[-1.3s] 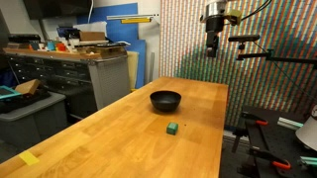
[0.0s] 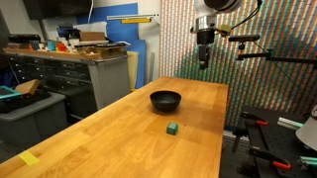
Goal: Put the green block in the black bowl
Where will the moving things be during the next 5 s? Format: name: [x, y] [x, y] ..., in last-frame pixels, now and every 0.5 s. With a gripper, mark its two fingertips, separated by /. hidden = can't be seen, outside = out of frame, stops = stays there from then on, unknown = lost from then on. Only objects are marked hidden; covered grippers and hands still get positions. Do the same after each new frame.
green block: [172, 129] [172, 129] [172, 129] [172, 129] [172, 129] [172, 129] [172, 129] [171, 127] [169, 118] [166, 103] [164, 90]
gripper: [206, 68]/[203, 70] [194, 77]/[190, 81] [189, 90]/[185, 94] [186, 104]/[182, 111] [183, 116]/[178, 125] [180, 126]/[176, 136] [171, 127]/[168, 135] [169, 127]/[167, 132] [167, 118]/[165, 122] [164, 101]/[161, 105] [163, 87]/[159, 90]

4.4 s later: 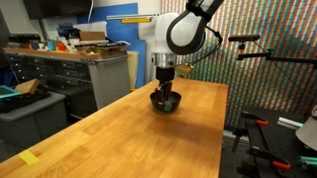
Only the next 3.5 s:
green block: [167, 106] [164, 91] [166, 92] [167, 95] [169, 98] [168, 100] [168, 102] [168, 103]
gripper: [165, 105]/[162, 109] [163, 90]/[159, 92] [167, 87]/[163, 89] [169, 94]/[165, 97] [169, 97]/[164, 100] [170, 94]/[162, 98] [172, 85]/[165, 87] [179, 78]/[173, 81]

